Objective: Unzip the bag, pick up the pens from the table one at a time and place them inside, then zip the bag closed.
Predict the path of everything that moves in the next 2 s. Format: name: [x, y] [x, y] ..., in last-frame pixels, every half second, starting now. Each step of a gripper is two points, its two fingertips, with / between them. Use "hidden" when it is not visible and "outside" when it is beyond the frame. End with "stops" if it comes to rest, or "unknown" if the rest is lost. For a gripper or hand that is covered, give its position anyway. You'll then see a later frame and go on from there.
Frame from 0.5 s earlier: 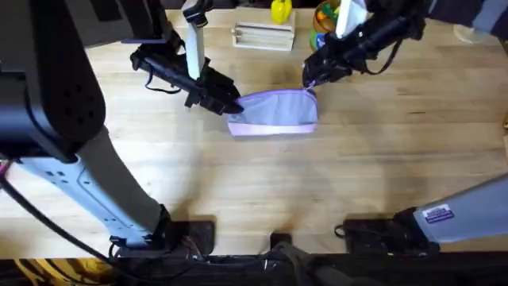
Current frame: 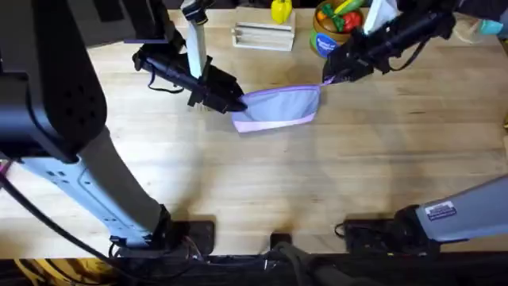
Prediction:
robot's left gripper: [247, 103]/[247, 104] [240, 108]/[240, 108] [239, 109]/[239, 109] [241, 98]/[238, 121] [240, 96]/[237, 122]
robot's right gripper: [328, 78]/[328, 78] [334, 105]/[334, 105] [354, 66]/[358, 68] [379, 13]/[426, 6] [381, 12]/[429, 0]

